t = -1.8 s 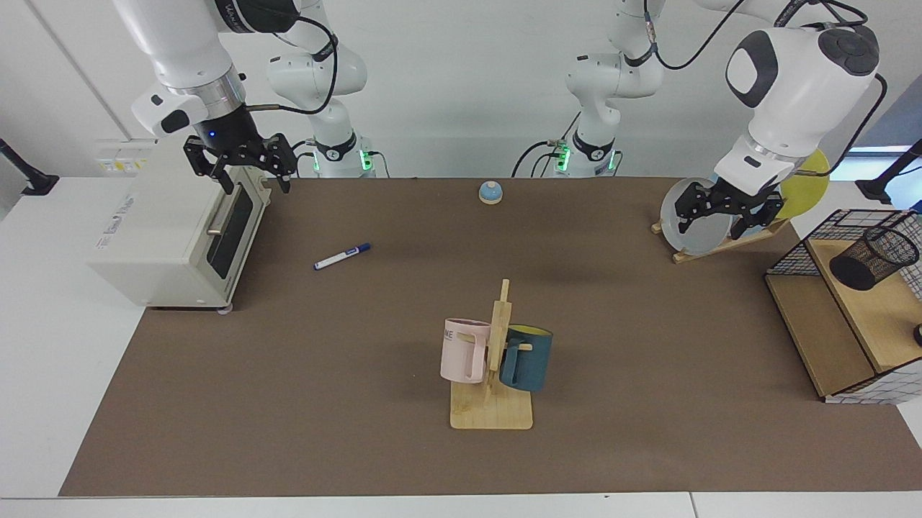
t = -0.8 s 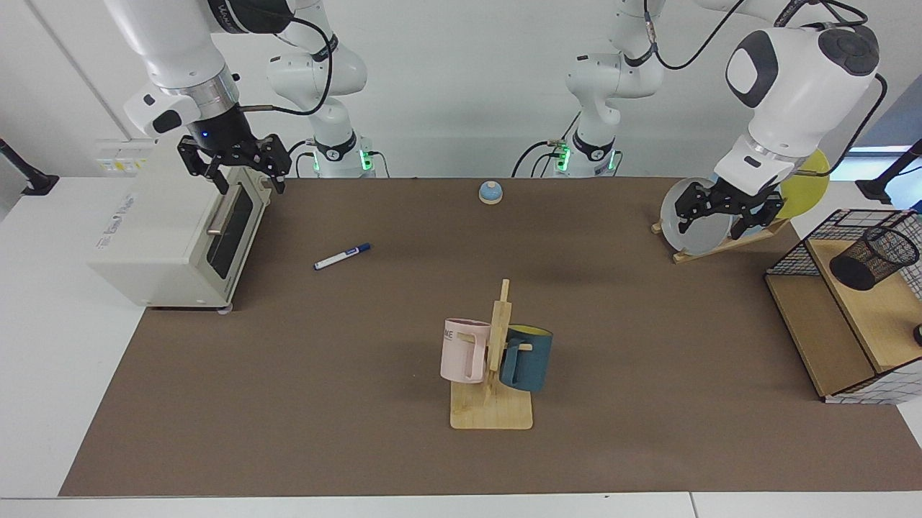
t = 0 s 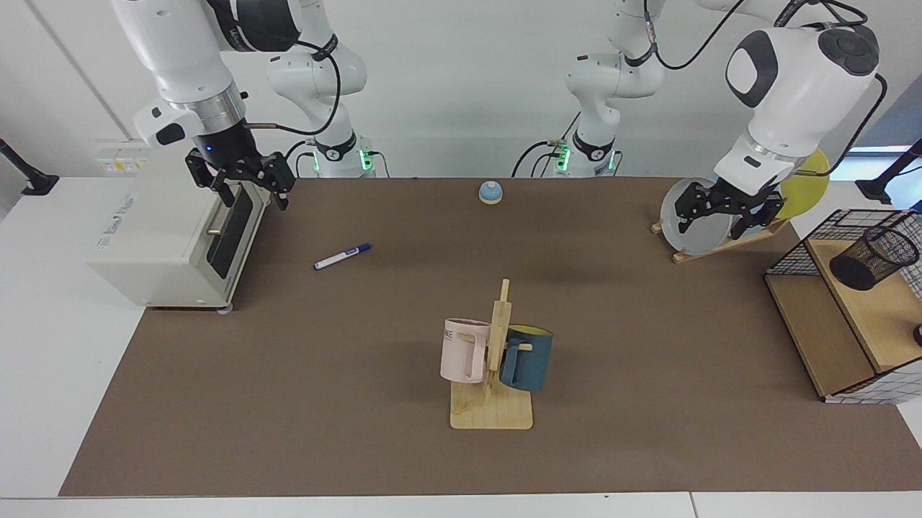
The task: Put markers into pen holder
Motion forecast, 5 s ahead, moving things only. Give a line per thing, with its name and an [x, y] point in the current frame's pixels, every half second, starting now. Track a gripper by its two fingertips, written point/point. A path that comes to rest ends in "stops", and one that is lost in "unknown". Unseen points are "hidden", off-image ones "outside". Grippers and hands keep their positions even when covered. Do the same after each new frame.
white marker with blue cap: [343, 256] [343, 256] [343, 256] [343, 256] [343, 256] [341, 253] [339, 250] [339, 249] [333, 232] [377, 207] [435, 182]
robot's left gripper: [683, 231]/[732, 237] [683, 231]/[732, 237] [683, 228]/[732, 234] [672, 226]/[721, 233] [666, 231]/[714, 236] [667, 231]/[715, 241] [667, 232]/[715, 241] [666, 228]/[714, 243] [665, 221]/[705, 250] [614, 202]/[642, 236] [577, 191]/[597, 225]
robot's right gripper: [246, 209]/[293, 215] [302, 211]/[333, 234] [310, 221]/[327, 250] [316, 234]/[328, 263] [322, 235]/[332, 262] [322, 237]/[330, 262] [327, 251]/[329, 257] [325, 255]/[327, 259] [320, 235]/[320, 241] [350, 213]/[350, 219] [426, 185]/[427, 191]

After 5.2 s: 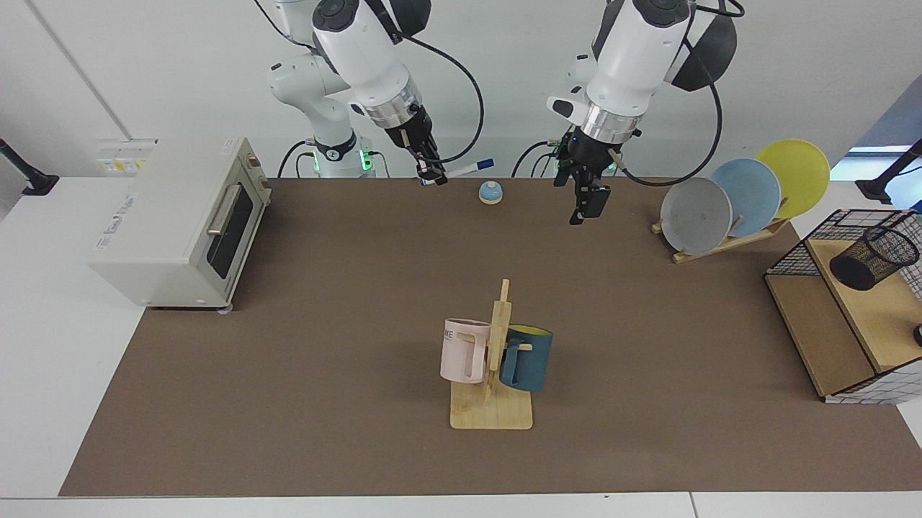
white marker with blue cap: [460, 171] [474, 161] [500, 142] [501, 142] [501, 142] [501, 142] [517, 148] [550, 160] [650, 180] [781, 183] [880, 191]
robot's left gripper: [558, 188]/[574, 223] [541, 174]/[551, 211] [541, 140]/[550, 174] [530, 126]/[540, 161] [519, 111]/[534, 143] [518, 130]/[523, 142] [518, 135]/[521, 141] [553, 143]/[558, 149] [663, 163]/[671, 167] [788, 160]/[798, 164] outside
robot's right gripper: [442, 176]/[443, 182] [457, 167]/[458, 173] [485, 148]/[487, 154] [486, 148]/[487, 154] [485, 149]/[487, 154] [485, 148]/[487, 154] [484, 149]/[486, 155] [453, 155]/[465, 179] [364, 169]/[388, 191] [261, 181]/[296, 195] [190, 177]/[239, 182]

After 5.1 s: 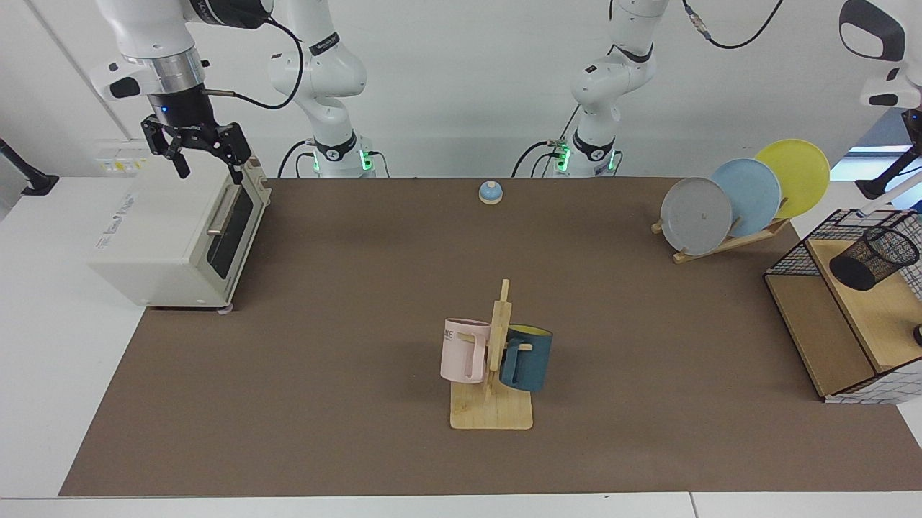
white marker with blue cap: [893, 193] [913, 222] [913, 242] [901, 257] [892, 259] stops
robot's left gripper: outside outside outside outside [810, 219]/[854, 251] [702, 239]/[750, 256] [652, 237]/[701, 243] [682, 223]/[731, 227] [688, 205]/[739, 213] stops
robot's right gripper: [188, 177]/[238, 182] [195, 182]/[248, 186] [197, 182]/[249, 186] [197, 182]/[249, 186] [197, 182]/[249, 186] [224, 194]/[277, 194] [212, 198]/[266, 199] [199, 192]/[255, 193] [199, 190]/[255, 192] [215, 168]/[267, 170] [225, 164]/[275, 164]

